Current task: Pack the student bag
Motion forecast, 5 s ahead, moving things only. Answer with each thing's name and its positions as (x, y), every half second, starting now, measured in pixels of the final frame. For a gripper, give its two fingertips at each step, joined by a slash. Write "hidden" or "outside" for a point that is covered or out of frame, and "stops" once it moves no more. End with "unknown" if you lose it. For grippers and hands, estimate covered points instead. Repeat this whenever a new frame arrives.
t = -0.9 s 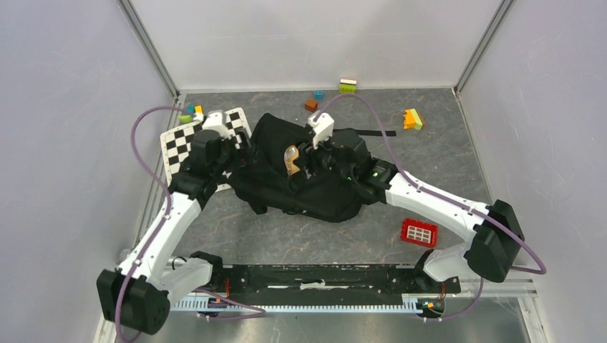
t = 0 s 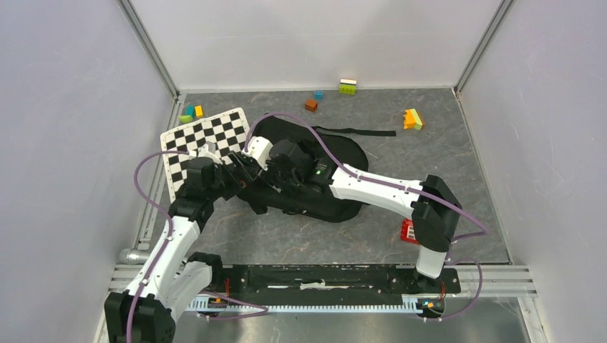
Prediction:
left gripper: (249, 172)/(244, 181) (248, 172)/(243, 181) (247, 175)/(243, 181) (246, 175)/(243, 180) (271, 178)/(265, 190) (292, 179)/(285, 195) (294, 176)/(290, 189) (290, 178)/(286, 186) (285, 183)/(282, 188) (289, 179)/(285, 186) (302, 162)/(298, 170)
right gripper: (250, 175)/(254, 170) (250, 176)/(254, 171) (249, 178)/(252, 173) (268, 145)/(272, 140) (281, 143)/(285, 138) (290, 144)/(295, 140) (291, 145)/(296, 141) (291, 144)/(296, 140) (290, 133)/(295, 129) (299, 127)/(304, 124) (301, 126)/(305, 123)

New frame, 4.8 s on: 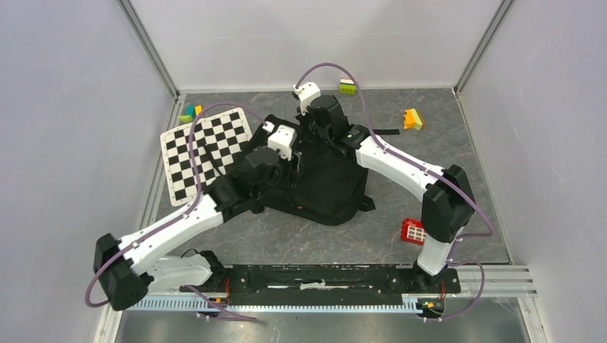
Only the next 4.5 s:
left gripper: (301, 163)/(297, 172) (303, 159)/(299, 166) (303, 155)/(298, 161) (303, 150)/(298, 156) (302, 148)/(297, 153) (295, 157)/(290, 163) (288, 164)/(284, 170) (290, 164)/(285, 183) (253, 146)/(245, 167) (216, 145)/(225, 169)
right gripper: (301, 126)/(305, 123) (301, 126)/(305, 123) (300, 125)/(305, 122) (300, 124)/(305, 121) (300, 123)/(305, 120) (297, 123)/(301, 120) (295, 122)/(300, 119) (311, 122)/(306, 108) (368, 134)/(362, 110) (397, 161)/(406, 156)

